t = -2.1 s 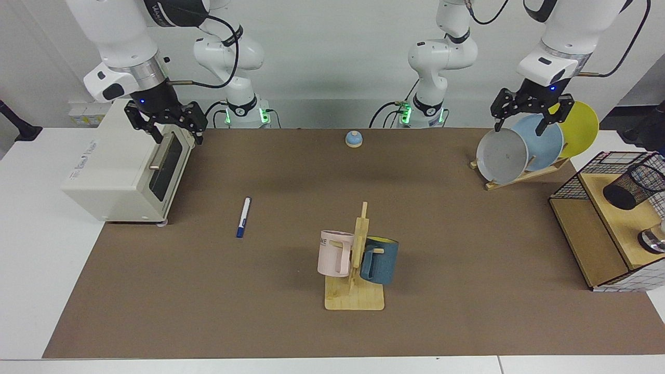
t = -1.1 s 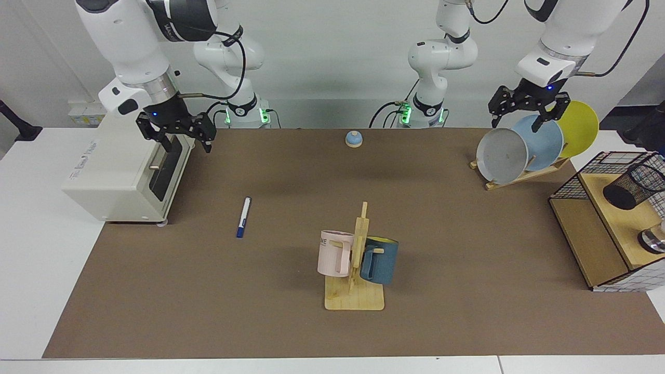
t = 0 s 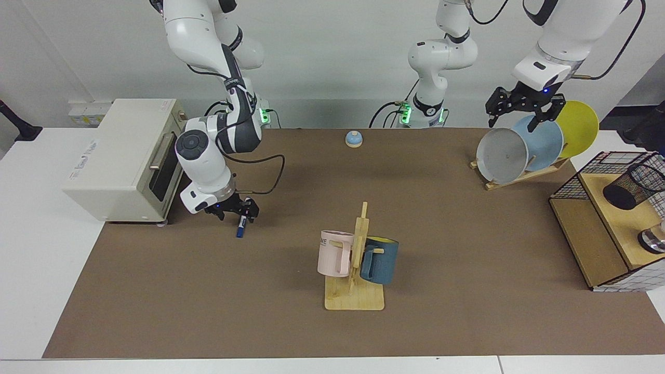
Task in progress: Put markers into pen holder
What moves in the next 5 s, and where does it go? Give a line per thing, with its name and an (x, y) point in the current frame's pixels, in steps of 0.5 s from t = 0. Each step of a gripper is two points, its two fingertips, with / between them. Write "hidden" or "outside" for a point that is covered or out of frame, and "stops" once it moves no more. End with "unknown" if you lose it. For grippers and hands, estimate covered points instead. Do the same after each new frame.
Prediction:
white marker with blue cap: (243, 217) (243, 217) (243, 217) (248, 217) (279, 186) (320, 154) (354, 136) (371, 131) stops
robot's left gripper: (492, 126)/(529, 130) (491, 126)/(528, 130) (491, 126)/(528, 130) (489, 127)/(526, 132) (486, 123)/(521, 139) (479, 119)/(504, 144) (445, 113)/(465, 140) (410, 107)/(427, 132) (385, 103)/(401, 128) (377, 112)/(389, 129) (381, 120)/(387, 129)
robot's right gripper: (225, 219)/(252, 222) (232, 227)/(253, 229) (240, 229)/(245, 229) (246, 225)/(251, 226) (270, 194)/(275, 196) (315, 160)/(319, 162) (347, 144)/(350, 147) (359, 139)/(362, 143) (362, 138)/(364, 142) stops

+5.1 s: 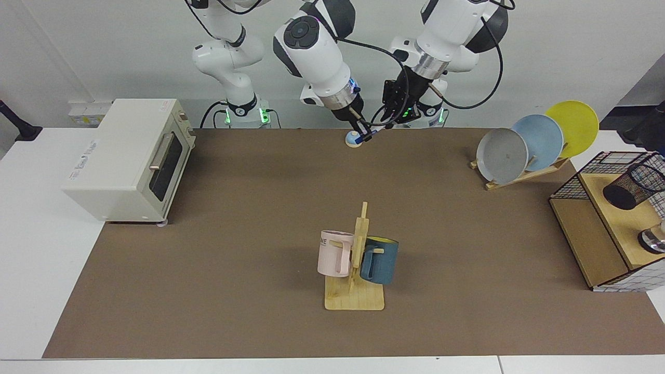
white marker with blue cap: (375, 130) (376, 130) (379, 131) (404, 140) (440, 149) (476, 151) (555, 152) (632, 153) (651, 154) (655, 160) (653, 172)
robot's left gripper: (383, 122)/(387, 128) (385, 124)/(388, 128) (390, 126)/(393, 130) (416, 134)/(420, 138) (456, 140)/(460, 143) (516, 138)/(521, 141) (593, 140)/(598, 144) (664, 135)/outside outside outside outside
robot's right gripper: (366, 135)/(368, 139) (365, 133)/(370, 140) (332, 132)/(354, 149) (257, 151)/(288, 158) (195, 141)/(232, 140) (179, 140)/(217, 139) stops

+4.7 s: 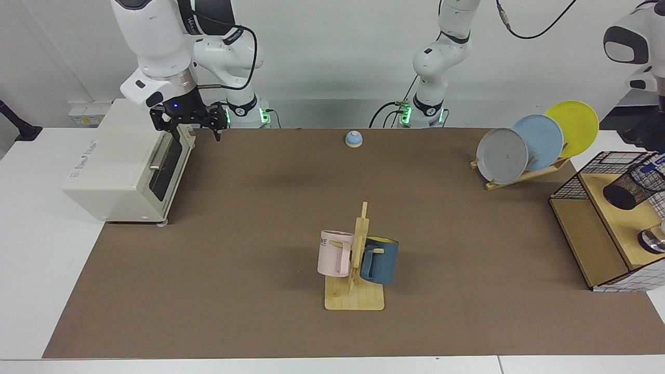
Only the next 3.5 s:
white marker with blue cap: (656, 163) (651, 178) (641, 188) stops
robot's left gripper: outside outside outside (590, 155)/(625, 175) (528, 162)/(569, 172) (495, 161)/(531, 162) (486, 154)/(523, 154) (482, 142)/(519, 143)

